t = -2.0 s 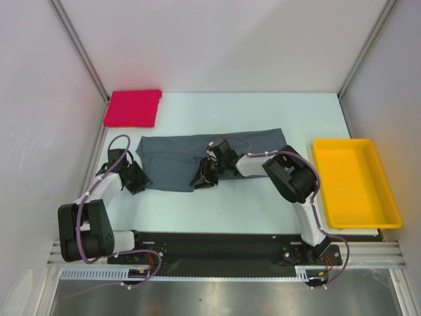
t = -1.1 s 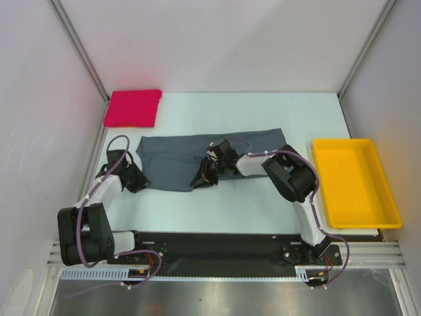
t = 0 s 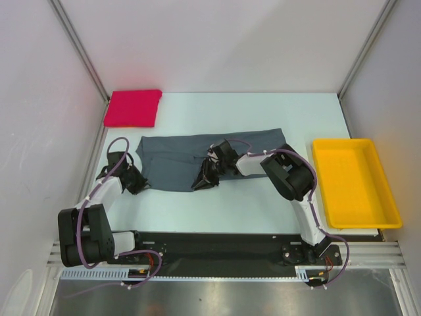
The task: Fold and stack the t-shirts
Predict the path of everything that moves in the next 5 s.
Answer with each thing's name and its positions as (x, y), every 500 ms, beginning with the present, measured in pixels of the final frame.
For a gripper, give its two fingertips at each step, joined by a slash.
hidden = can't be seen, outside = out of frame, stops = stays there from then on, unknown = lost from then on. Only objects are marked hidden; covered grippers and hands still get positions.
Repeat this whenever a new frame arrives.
robot's left gripper: (149, 186)/(149, 186) (147, 172)/(147, 172) (149, 157)/(149, 157) (151, 151)/(151, 151) (157, 141)/(157, 141) (160, 140)/(160, 140) (162, 141)/(162, 141) (156, 148)/(156, 148) (153, 167)/(153, 167) (148, 173)/(153, 169) (159, 160)/(161, 159)
robot's right gripper: (192, 188)/(194, 189) (191, 178)/(191, 178) (194, 156)/(194, 156) (195, 154)/(195, 154) (198, 149)/(198, 149) (199, 150)/(199, 150) (202, 153)/(202, 153) (200, 156)/(200, 156) (200, 167)/(200, 167) (202, 171)/(206, 173) (198, 165)/(199, 165)

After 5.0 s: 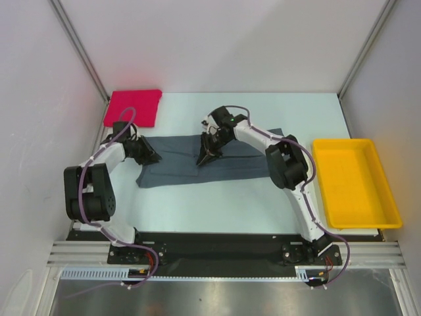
robot's left gripper: (159, 160)/(161, 159) (165, 156)/(166, 155) (164, 155)/(166, 153) (163, 152)/(165, 150) (183, 152)/(185, 151) (186, 155)/(188, 154) (177, 152)/(181, 149) (151, 163)/(158, 158) (145, 189)/(151, 182) stops
robot's right gripper: (198, 165)/(199, 165) (192, 164)/(193, 164) (198, 157)/(199, 157) (199, 155)/(200, 155) (198, 150)/(198, 151) (197, 159)/(197, 159) (205, 153)/(210, 156) (234, 137)/(254, 140) (276, 163)/(294, 173) (283, 165)/(295, 174) (284, 167)/(294, 175)

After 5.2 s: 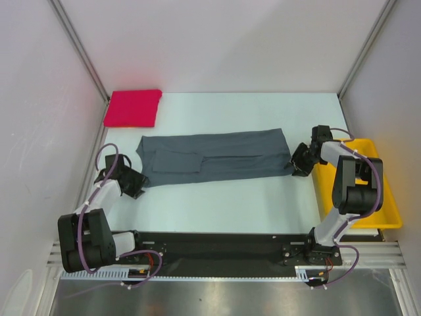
dark grey t-shirt: (213, 157) (214, 157) (217, 159) (226, 160) (234, 156) (235, 152) (228, 150) (220, 157) (217, 160) stops
robot's left gripper: (143, 191)/(148, 182) (142, 190)/(147, 181) (146, 175)/(146, 174) (166, 150)/(167, 150) (187, 124)/(188, 124) (187, 110)/(187, 109) (174, 98)/(180, 95) (169, 105)/(177, 101) (164, 137)/(174, 134) (181, 199)/(192, 195) (185, 209)/(196, 205)
robot's right gripper: (285, 168)/(293, 174) (290, 172)/(290, 172) (285, 184)/(285, 184) (280, 206)/(280, 206) (273, 213)/(273, 213) (254, 210)/(254, 210) (236, 209)/(236, 209) (209, 216)/(209, 216) (194, 211)/(210, 212) (250, 203)/(263, 209) (250, 208)/(262, 214)

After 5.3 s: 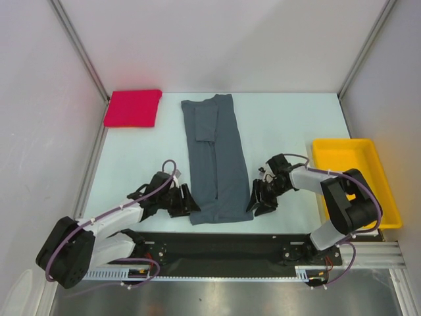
dark grey t-shirt: (216, 160) (216, 161) (218, 165) (218, 165) (218, 165) (217, 157) (215, 146) (215, 140) stops
robot's left gripper: (190, 213)/(200, 210) (198, 218)/(198, 217) (196, 228)/(203, 224) (196, 228)/(204, 224) (198, 227)/(203, 225) (200, 222)/(200, 222) (198, 171)/(198, 171) (194, 156)/(194, 156) (193, 151)/(193, 151) (192, 150)/(192, 150) (180, 133)/(187, 130)
robot's right gripper: (247, 211)/(254, 215) (251, 217)/(251, 217) (256, 220)/(259, 220) (253, 217)/(263, 221) (253, 218)/(261, 221) (255, 213)/(255, 213) (243, 166)/(243, 166) (242, 147)/(242, 147) (243, 145)/(243, 145) (241, 143)/(242, 144) (243, 126)/(249, 131)

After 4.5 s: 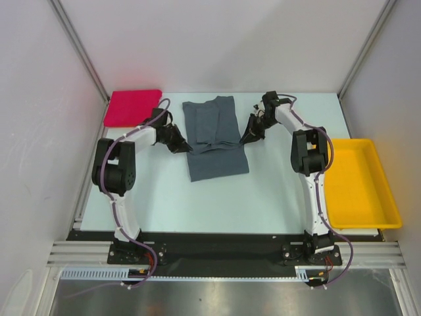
robot's left gripper: (192, 150)/(192, 150) (180, 135)/(187, 131) (204, 159)/(209, 157) (199, 149)/(204, 147) (191, 132)/(200, 130) (201, 157)/(205, 156) (206, 170)/(209, 168) (203, 174)/(207, 172) (208, 176)/(212, 174) (207, 176)/(210, 175) (197, 184)/(200, 183)
robot's right gripper: (241, 143)/(242, 144) (242, 125)/(248, 130) (228, 146)/(233, 148) (223, 142)/(226, 144) (234, 126)/(242, 132) (237, 151)/(242, 154) (215, 168)/(216, 169) (236, 173)/(237, 174) (238, 169)/(240, 171) (224, 173)/(226, 174) (243, 174)/(245, 176)

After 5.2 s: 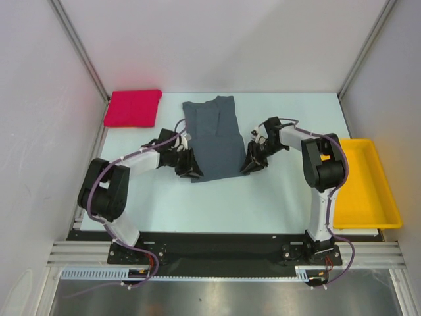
robot's left gripper: (200, 177)/(203, 176) (220, 176)/(223, 175) (209, 166)/(216, 166) (188, 186)/(195, 179) (188, 186)/(192, 178) (190, 183)/(192, 175) (190, 182)/(192, 175) (190, 182)/(193, 175) (191, 181)/(192, 178) (192, 180)/(192, 180) (189, 185)/(189, 185)
robot's right gripper: (241, 172)/(243, 173) (240, 167)/(244, 170) (246, 168)/(255, 174) (246, 167)/(251, 174) (245, 169)/(249, 176) (245, 168)/(248, 175) (245, 168)/(247, 175) (245, 169)/(248, 175) (246, 169)/(249, 175) (248, 173)/(248, 173) (247, 182)/(248, 182)

